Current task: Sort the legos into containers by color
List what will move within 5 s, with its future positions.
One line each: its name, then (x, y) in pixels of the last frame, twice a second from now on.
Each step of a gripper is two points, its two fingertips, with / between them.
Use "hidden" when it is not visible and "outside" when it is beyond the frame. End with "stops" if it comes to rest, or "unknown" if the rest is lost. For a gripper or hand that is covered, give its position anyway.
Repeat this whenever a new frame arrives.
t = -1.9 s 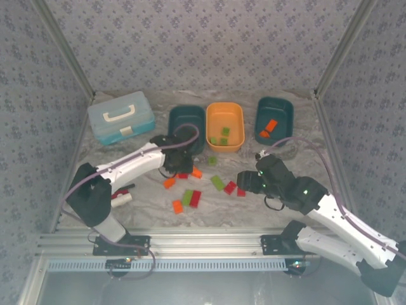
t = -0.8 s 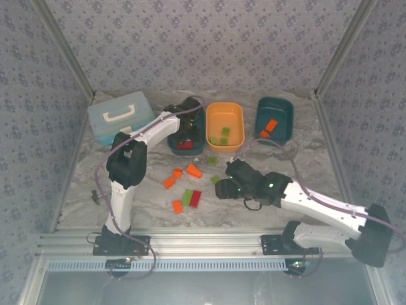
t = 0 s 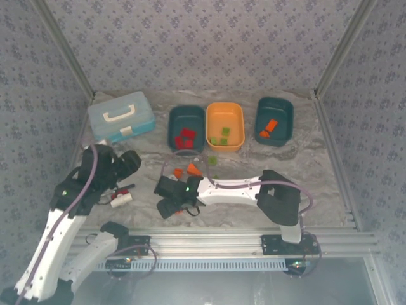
orange lego brick: hidden hidden hidden (169, 185) hidden (270, 130) (273, 133) (276, 135) hidden (276, 135) (276, 135)
robot's left gripper: (121, 167)/(136, 157) (117, 175)/(132, 165) (117, 175)/(132, 165) (118, 175)/(132, 165) (133, 174)/(148, 166) (182, 169)/(198, 166) (196, 167)/(211, 165) (207, 171)/(224, 172) (229, 183)/(244, 185) (235, 197)/(249, 198) (235, 194)/(247, 196)
robot's right gripper: (166, 209)/(183, 199) (163, 190)/(181, 181) (160, 188)/(176, 180) (165, 186)/(174, 181) (192, 153)/(202, 149) (268, 121)/(277, 125) (273, 129)/(281, 133) (271, 129)/(283, 136) (269, 117)/(285, 125) (276, 143)/(293, 151) (274, 144)/(291, 152)

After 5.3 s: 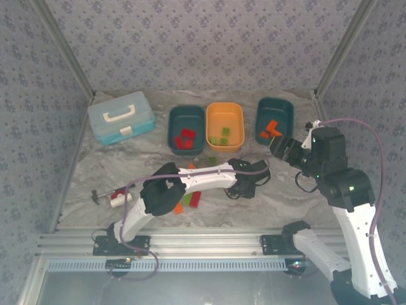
robot's left gripper: (238, 193)/(245, 194) (234, 182)/(241, 183) (195, 131)/(202, 130) (183, 120)/(188, 119) (181, 121)/(188, 120) (179, 116)/(192, 114) (140, 116)/(154, 107) (116, 166)/(131, 156) (112, 178)/(127, 169) (113, 178)/(127, 169) (117, 178)/(131, 170)
robot's right gripper: (274, 142)/(291, 150) (268, 140)/(284, 146) (238, 135)/(251, 138) (220, 149)/(235, 149) (216, 165)/(232, 164) (214, 174)/(229, 171) (187, 176)/(203, 169) (166, 175)/(182, 173) (170, 169)/(184, 170) (172, 172)/(181, 173) (174, 167)/(180, 167)

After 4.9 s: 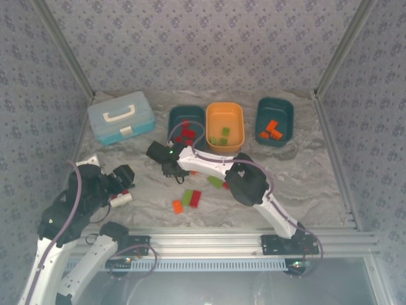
red lego brick: (228, 183) (228, 183) (228, 183) (228, 183) (228, 183) (228, 183) (228, 183) (228, 183) (223, 174) (209, 149) (183, 124)
robot's left gripper: (115, 179)/(129, 170) (147, 175)/(161, 169) (179, 172)/(195, 169) (178, 172)/(194, 170) (190, 174)/(207, 175) (217, 168)/(230, 175) (224, 174)/(236, 182) (225, 177)/(234, 183) (225, 179)/(231, 182) (207, 140)/(214, 141) (182, 117)/(188, 117)
robot's right gripper: (174, 171)/(179, 171) (239, 117)/(244, 119) (269, 118)/(273, 120) (263, 115)/(269, 119) (262, 112)/(273, 118) (259, 136)/(273, 141) (253, 158)/(267, 156) (251, 160)/(264, 157) (251, 160)/(264, 157) (248, 160)/(259, 156) (229, 165)/(242, 164)

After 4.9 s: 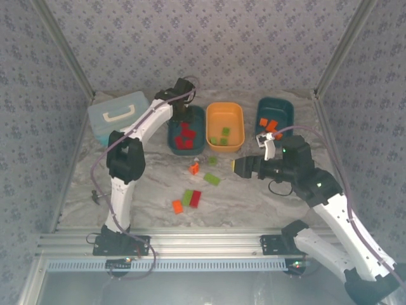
red lego brick: (184, 124) (181, 126) (179, 128) stops
small green lego brick: (213, 161) (213, 161) (213, 161) hidden hidden hidden hidden hidden hidden (233, 139) hidden
robot's left gripper: (182, 119)/(188, 119) (176, 121)/(182, 121) (173, 123)/(183, 123) (175, 111)/(189, 111) (154, 122)/(171, 117) (143, 150)/(159, 145) (144, 152)/(160, 147) (164, 162)/(180, 159) (175, 163)/(191, 162) (173, 165)/(190, 164) (165, 175)/(181, 172)
robot's right gripper: (232, 164)/(244, 163) (220, 169)/(234, 168) (220, 174)/(235, 173) (213, 184)/(227, 179) (208, 171)/(221, 166) (206, 162)/(218, 161) (210, 161)/(215, 160) (220, 136)/(226, 136) (233, 132)/(239, 133) (225, 132)/(238, 134) (217, 129)/(234, 128)

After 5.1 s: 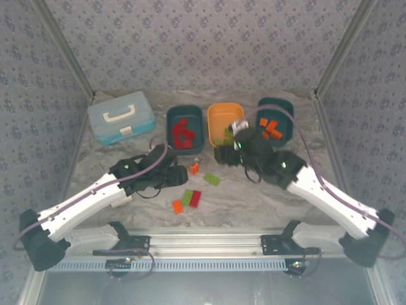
long red lego brick: (195, 199) (195, 199) (195, 199) (196, 199) (199, 201) (202, 185) (200, 155) (197, 125) (191, 125) stops
robot's left gripper: (169, 179)/(183, 176) (190, 195)/(201, 198) (191, 194)/(203, 198) (191, 195)/(203, 199) (195, 199)/(205, 203) (200, 196)/(203, 197) (188, 125)/(193, 124) (193, 119)/(197, 117) (191, 122)/(200, 119) (162, 110)/(175, 105) (129, 159)/(142, 151)
robot's right gripper: (218, 148)/(234, 145) (240, 189)/(253, 183) (236, 196)/(248, 188) (236, 196)/(248, 188) (236, 196)/(248, 188) (238, 193)/(249, 185) (219, 180)/(233, 173) (206, 176)/(219, 171) (202, 185)/(215, 180) (177, 205)/(191, 196) (167, 209)/(179, 202)

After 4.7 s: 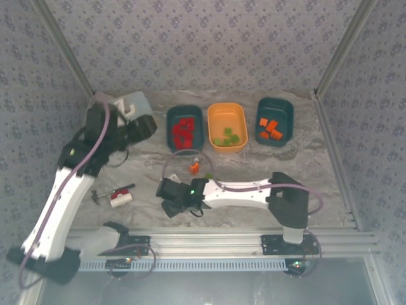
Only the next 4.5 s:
robot's left gripper: (141, 129)/(154, 122) (128, 160)/(141, 152) (130, 161)/(144, 154) (132, 162)/(145, 154) (154, 170)/(167, 164) (182, 174)/(196, 171) (186, 177)/(200, 173) (187, 177)/(200, 173) (186, 176)/(200, 173) (184, 189)/(197, 182)
robot's right gripper: (170, 206)/(183, 198) (172, 211)/(183, 203) (174, 212)/(183, 205) (172, 211)/(178, 206) (207, 158)/(214, 156) (270, 114)/(276, 117) (274, 105)/(278, 108) (272, 111)/(277, 115) (270, 105)/(278, 111) (244, 112)/(258, 113)

